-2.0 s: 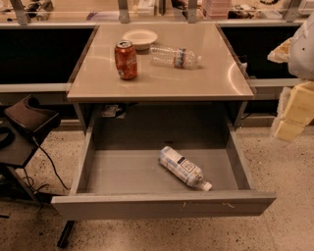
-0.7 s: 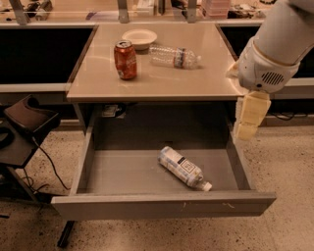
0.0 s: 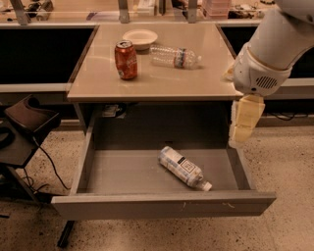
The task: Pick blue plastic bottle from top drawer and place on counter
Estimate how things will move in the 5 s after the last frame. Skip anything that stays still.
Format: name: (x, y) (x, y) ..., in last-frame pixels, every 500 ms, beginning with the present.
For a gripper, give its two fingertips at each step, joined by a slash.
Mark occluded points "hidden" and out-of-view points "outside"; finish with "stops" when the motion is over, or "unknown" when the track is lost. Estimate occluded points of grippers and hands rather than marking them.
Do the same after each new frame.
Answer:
robot gripper with yellow fingers: (235, 145)/(222, 78) (205, 155)/(190, 95) (183, 160)/(166, 112) (182, 160)/(169, 114) (180, 157)/(179, 120) (178, 158)/(183, 120) (172, 155)/(194, 122) (166, 163)/(191, 130) (161, 171)/(187, 139) (158, 173)/(186, 142) (156, 174)/(184, 144)

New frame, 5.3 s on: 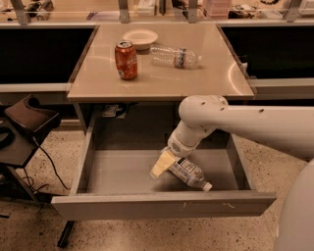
blue-labelled plastic bottle: (183, 168) (183, 168) (183, 168) (183, 169) (182, 171) (180, 153) (181, 126) (169, 93) (156, 76) (153, 69) (167, 65)
robot gripper with yellow fingers: (154, 175)/(183, 146) (155, 175)/(183, 146) (155, 175)/(183, 147) (158, 174)/(179, 150) (160, 171)/(173, 155) (160, 153)/(172, 137) (160, 127)/(171, 109) (147, 95)/(158, 75) (133, 77)/(146, 57) (129, 68)/(143, 49) (145, 62)/(158, 46)

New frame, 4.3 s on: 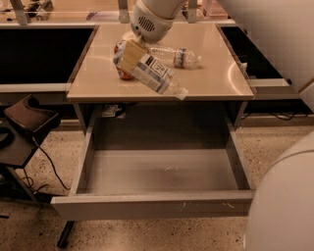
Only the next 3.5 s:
blue-labelled plastic bottle: (148, 70) (162, 66) (177, 62) (195, 50) (200, 54) (198, 62) (196, 64) (195, 65)
clear water bottle: (174, 57) (174, 57) (174, 57) (174, 57) (174, 57) (174, 55) (175, 52) (176, 50)
robot gripper with yellow fingers: (124, 70)/(138, 50) (140, 64)/(153, 47) (156, 58)/(168, 44) (173, 47)/(186, 33) (179, 51)/(193, 38) (178, 61)/(192, 47) (176, 63)/(190, 49) (175, 65)/(188, 50)

